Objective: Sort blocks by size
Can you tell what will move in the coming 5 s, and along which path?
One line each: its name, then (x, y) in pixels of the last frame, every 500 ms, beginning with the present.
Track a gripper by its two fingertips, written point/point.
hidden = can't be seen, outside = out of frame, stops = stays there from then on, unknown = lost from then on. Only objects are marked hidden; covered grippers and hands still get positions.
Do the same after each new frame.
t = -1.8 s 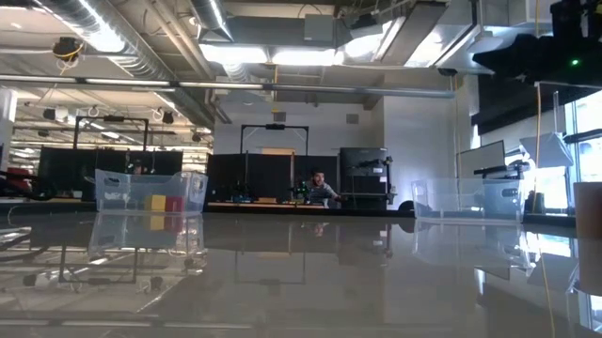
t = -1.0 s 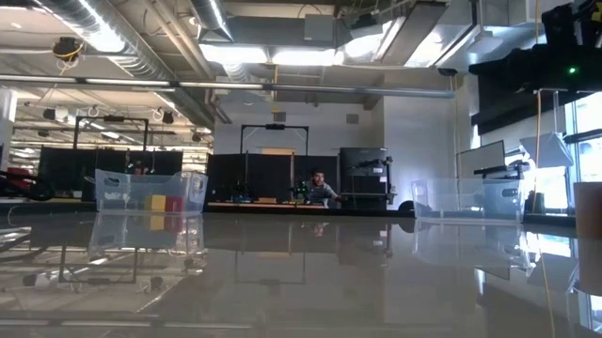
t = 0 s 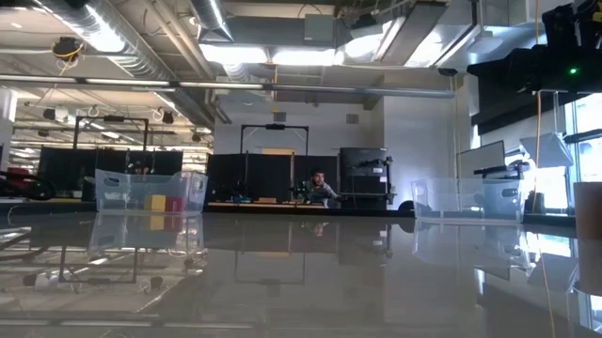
yellow cube: hidden hidden hidden hidden hidden hidden (14, 209) (14, 209) (8, 211) (74, 183) (170, 144)
robot's left gripper: outside outside outside outside outside outside (30, 144)/(30, 144) (5, 174)/(30, 178) outside/(17, 223) (78, 190)/(87, 189) (181, 147)/(188, 148)
robot's right gripper: (466, 70)/(473, 70) (468, 66)/(475, 67) (467, 69)/(473, 69) (466, 73)/(472, 73) (465, 73)/(472, 72) (465, 73)/(472, 72) (465, 75)/(471, 75) (464, 80)/(469, 80) (464, 80)/(469, 80) (464, 81)/(469, 80) (464, 86)/(470, 87)

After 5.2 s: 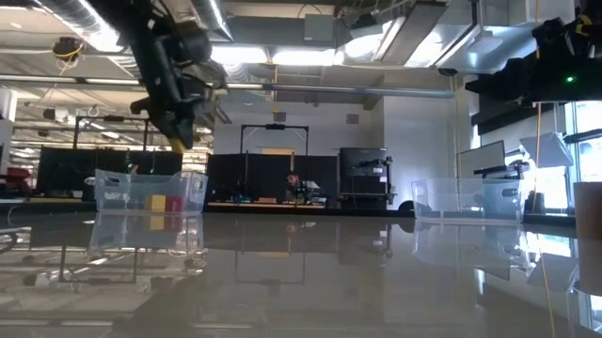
yellow cube: (177, 144) (166, 201) (153, 205) stops
tan wooden block: (590, 210) (590, 210) (590, 210) (590, 210) (590, 210) (590, 210) (590, 210) (567, 194) (464, 122) (392, 78) (320, 34)
robot's left gripper: (181, 146)/(189, 147) (166, 161)/(178, 162) (203, 107)/(214, 105) (221, 97)/(230, 93) (227, 95)/(233, 91) (232, 91)/(236, 87) (233, 91)/(236, 88) (234, 89)/(238, 86) (247, 73)/(247, 67) (273, 26)/(265, 27) (292, 11)/(287, 19)
robot's right gripper: (465, 88)/(472, 89) (465, 101)/(472, 100) (460, 63)/(464, 69) (467, 74)/(473, 84) (558, 132)/(572, 134) (574, 163)/(600, 164) (580, 194)/outside (578, 203)/(593, 203) (434, 99)/(440, 107) (322, 25)/(325, 38) (294, 5)/(295, 20)

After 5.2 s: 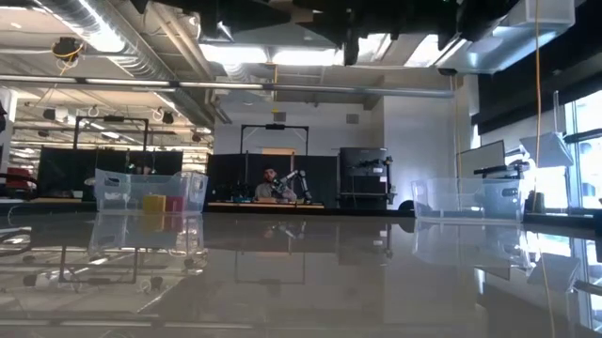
tan wooden block: (292, 16) (290, 17) (196, 28) (126, 31) hidden hidden hidden hidden hidden hidden hidden
robot's left gripper: (292, 11)/(288, 17) (286, 17)/(284, 18) (199, 34)/(192, 25) outside outside outside outside outside (153, 16)/outside (224, 62)/(217, 54) (241, 71)/(238, 63)
robot's right gripper: (294, 4)/(295, 19) outside/(305, 13) (347, 21)/(349, 42) (350, 49)/(357, 67) (345, 68)/(355, 86) (342, 79)/(354, 97) (342, 79)/(354, 97) (366, 59)/(373, 81) (487, 117)/(503, 130) (566, 129)/(591, 134) (600, 160)/outside

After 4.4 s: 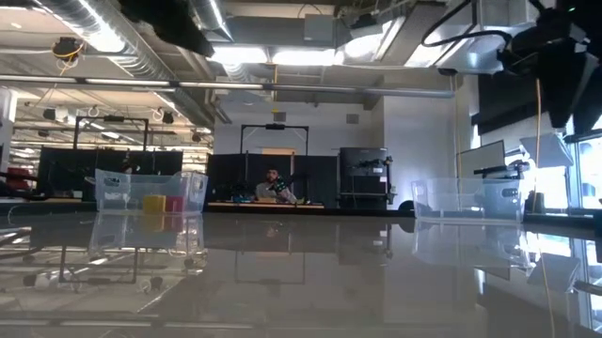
long red block: hidden hidden hidden hidden (418, 91) (309, 22) (288, 2) hidden (266, 2) hidden hidden
robot's left gripper: (212, 55)/(203, 45) (241, 72)/(238, 65) (240, 68)/(235, 58) (240, 67)/(235, 58) (254, 67)/(246, 61) (283, 11)/(278, 13) outside outside (212, 6)/outside outside outside
robot's right gripper: (560, 126)/(584, 132) (599, 157)/outside outside outside (390, 68)/(395, 82) outside/(298, 6) outside outside/(292, 5) outside/(320, 0) outside/(314, 43) (301, 28)/(310, 75)

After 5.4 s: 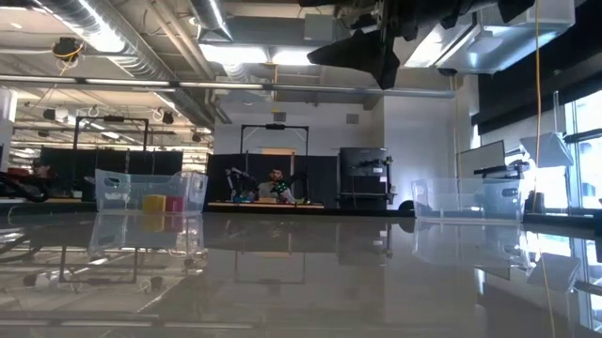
robot's left gripper: outside outside outside outside (87, 24)/outside (192, 89)/(170, 72) (239, 91)/(229, 82) (243, 91)/(235, 83) stops
robot's right gripper: (300, 11)/(309, 62) (301, 13)/(310, 64) (304, 29)/(314, 74) (362, 21)/(365, 67) (482, 121)/(502, 133) (563, 155)/(575, 152) outside (593, 218)/(593, 218) (523, 196)/(524, 196) (576, 194)/(591, 190) outside

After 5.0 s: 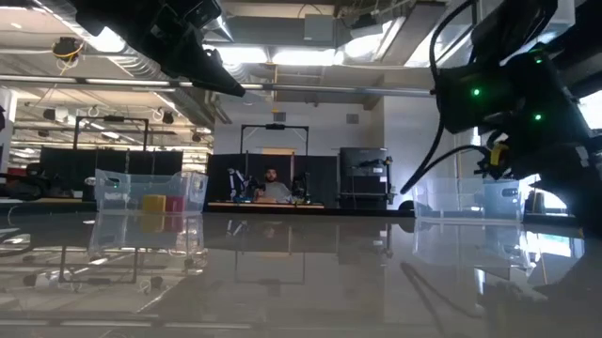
small blue block: (595, 223) (574, 212) (372, 136) (295, 82) (267, 52) (263, 54) (244, 73) (226, 91) hidden hidden hidden
robot's left gripper: (242, 92)/(233, 86) (242, 93)/(232, 86) (227, 61)/(219, 52) (221, 42)/(217, 41) (259, 49)/(257, 58) (276, 51)/(272, 60) (273, 49)/(272, 55) (236, 85)/(240, 89) (187, 137)/(194, 139) (173, 155)/(183, 158) (187, 133)/(198, 135)
robot's right gripper: outside (576, 216)/(579, 213) (356, 137)/(364, 141) (268, 60)/(272, 72) (263, 39)/(264, 54) (263, 42)/(264, 58) (269, 36)/(269, 58) (305, 57)/(307, 79) (311, 80)/(316, 98) (313, 83)/(318, 101) (368, 84)/(375, 102)

